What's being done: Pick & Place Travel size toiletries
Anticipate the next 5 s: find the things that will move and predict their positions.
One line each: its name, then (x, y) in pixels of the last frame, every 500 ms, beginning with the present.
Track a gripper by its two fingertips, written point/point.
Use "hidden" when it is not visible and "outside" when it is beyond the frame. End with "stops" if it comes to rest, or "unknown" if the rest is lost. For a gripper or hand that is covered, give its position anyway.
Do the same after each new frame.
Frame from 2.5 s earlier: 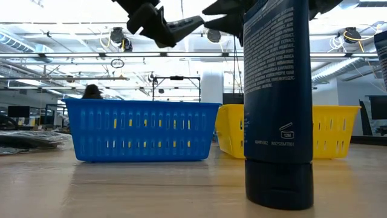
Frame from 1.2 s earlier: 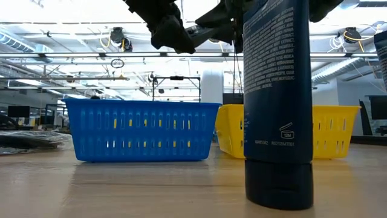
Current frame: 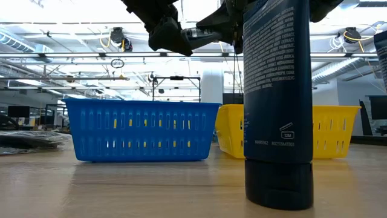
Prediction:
dark gray toiletry tube: (196, 38) (200, 38) (198, 41) (193, 49) (167, 69) (162, 82) hidden hidden hidden hidden hidden
robot's left gripper: (189, 41)/(192, 51) (191, 41)/(193, 48) (190, 42)/(193, 49) (186, 48)/(187, 54) (161, 69)/(158, 75) (153, 84)/(150, 86) (154, 88)/(152, 89) (166, 86)/(166, 88) (173, 94)/(176, 93) (170, 104)/(173, 103) (172, 122)/(176, 124)
robot's right gripper: (196, 29)/(197, 34) (197, 32)/(197, 33) (198, 36)/(200, 46) (203, 52)/(205, 62) (205, 56)/(207, 65) (205, 54)/(207, 63) (205, 53)/(206, 62) (205, 53)/(206, 62) (204, 51)/(206, 61) stops

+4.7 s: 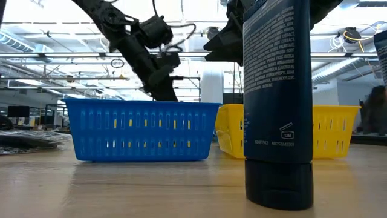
dark gray toiletry tube: hidden hidden hidden hidden hidden hidden (151, 64) (158, 81) (163, 96) (161, 95) hidden
robot's left gripper: (174, 109)/(178, 108) (171, 127)/(176, 130) (170, 138)/(173, 141) (171, 139)/(173, 141) (172, 122)/(174, 123) (167, 82)/(168, 79) (167, 70)/(165, 63) (173, 97)/(171, 92) (172, 105)/(170, 101) (170, 104)/(168, 100) (168, 81)/(168, 76)

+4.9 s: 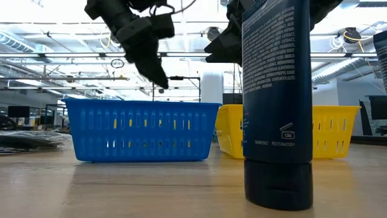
plastic-wrapped oval pad: hidden hidden hidden hidden hidden hidden hidden hidden hidden (201, 76) (199, 68)
robot's left gripper: (169, 87)/(167, 82) (166, 79)/(169, 76) (167, 78)/(170, 75) (170, 75)/(173, 72) (171, 75)/(174, 71) (171, 75)/(174, 71) (171, 75)/(174, 71) (171, 75)/(174, 71) (171, 75)/(174, 71) (177, 68)/(180, 66) (179, 64)/(179, 67)
robot's right gripper: (204, 51)/(205, 60) (209, 89)/(214, 92) (204, 112)/(209, 111) (205, 121)/(209, 119) (209, 125)/(213, 122) (215, 131)/(219, 128) (218, 138)/(222, 135) (219, 138)/(219, 138) (216, 125)/(216, 125) (207, 77)/(207, 77) (215, 60)/(215, 60)

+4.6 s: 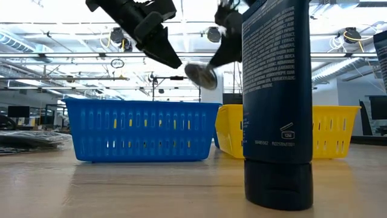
plastic-wrapped oval pad: (201, 76) (199, 66) (197, 56) (187, 61) (174, 70) (161, 75) (153, 65) (149, 65) (149, 101) (149, 138) (149, 145)
robot's left gripper: (179, 66)/(181, 64) (181, 62)/(181, 66) (193, 47)/(189, 51) (190, 52)/(189, 52) (180, 63)/(180, 63) (155, 68)/(154, 67) (144, 53)/(144, 52) (143, 54)/(143, 52) (150, 75)/(149, 71) (151, 84)/(153, 71) (120, 100)/(122, 95)
robot's right gripper: (207, 69)/(207, 69) (214, 58)/(214, 58) (205, 43)/(205, 43) (205, 43)/(205, 43) (205, 42)/(205, 46) (206, 43)/(206, 49) (207, 44)/(206, 49) (207, 44)/(206, 50) (208, 45)/(208, 51) stops

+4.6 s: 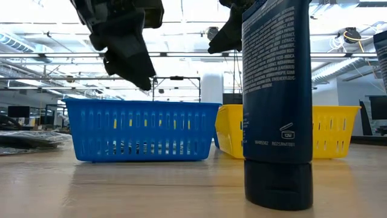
plastic-wrapped black pad: (25, 141) (25, 141) (25, 141) (26, 141) (27, 142) (30, 139) (38, 129) (61, 100) (87, 66) (112, 33) (124, 60)
robot's left gripper: (151, 87)/(153, 74) (107, 99)/(109, 95) (67, 105)/(62, 107) (53, 123)/(44, 129) (43, 134)/(34, 141) (38, 145)/(32, 149) (56, 124)/(56, 124) (74, 80)/(74, 80) (101, 19)/(101, 19) (117, 3)/(117, 3) (132, 32)/(132, 32)

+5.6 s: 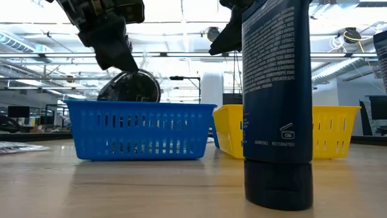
plastic-wrapped black pad: (129, 98) (131, 110) (132, 122) (134, 134) stops
plastic-wrapped oval pad: (9, 148) (9, 148) (9, 148) (9, 148) (9, 148) (9, 148) (9, 147) (7, 145) (7, 139) (24, 107) (62, 90)
robot's left gripper: (138, 71)/(138, 71) (138, 69)/(138, 69) (140, 73)/(138, 64) (99, 87)/(96, 76) (36, 103)/(37, 102) outside outside outside outside (22, 109)/(23, 109) (87, 45)/(87, 45)

